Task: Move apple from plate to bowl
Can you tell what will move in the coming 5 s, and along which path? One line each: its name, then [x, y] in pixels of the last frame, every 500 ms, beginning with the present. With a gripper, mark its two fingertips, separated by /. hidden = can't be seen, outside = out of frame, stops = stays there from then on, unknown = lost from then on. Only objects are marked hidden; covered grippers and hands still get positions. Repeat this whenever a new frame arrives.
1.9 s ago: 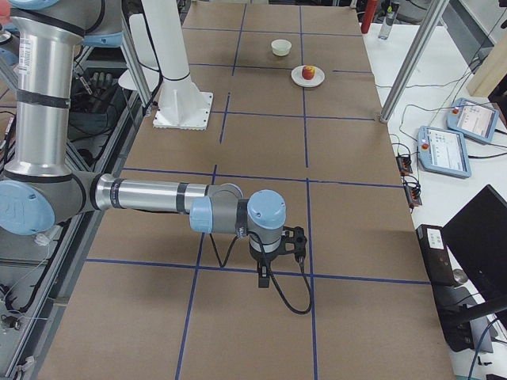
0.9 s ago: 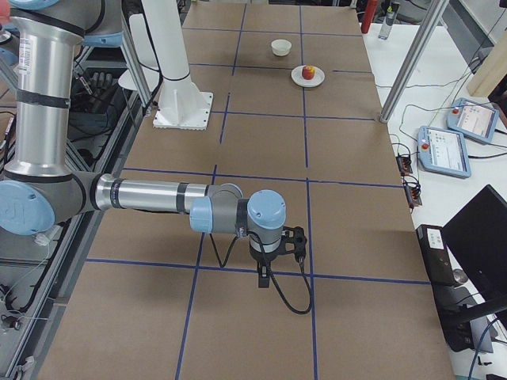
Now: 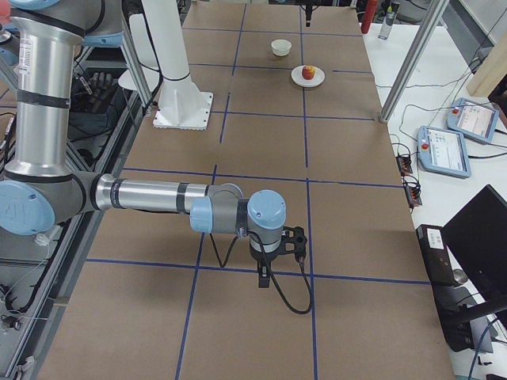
red-yellow apple: [308, 73] [308, 73] [308, 74] [308, 74] [308, 74] [308, 73] [308, 61] [308, 50] [305, 38] [292, 31] [285, 31]
right gripper: [308, 27]/[307, 21] [310, 43]/[309, 37] [312, 60]/[310, 53] [314, 76]/[311, 69] [312, 78]/[309, 71] [310, 78]/[307, 71] [309, 66]/[307, 60] [307, 55]/[307, 48] [304, 44]/[305, 37] [291, 37]/[291, 30] [283, 37]/[284, 30]

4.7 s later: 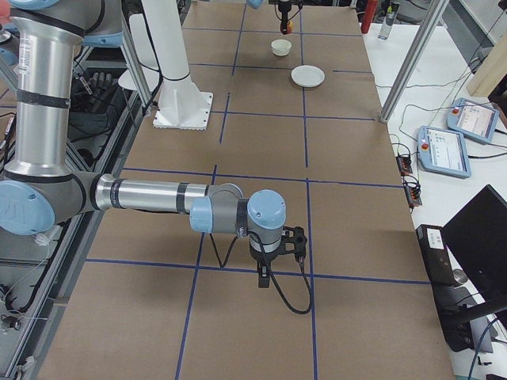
red-yellow apple: [286, 27] [283, 35] [281, 42] [281, 45] stops
right gripper: [284, 33]/[285, 26] [282, 40]/[283, 33] [279, 47]/[280, 41] [279, 48]/[280, 42] [279, 48]/[280, 41] [280, 46]/[280, 40] outside outside outside outside outside

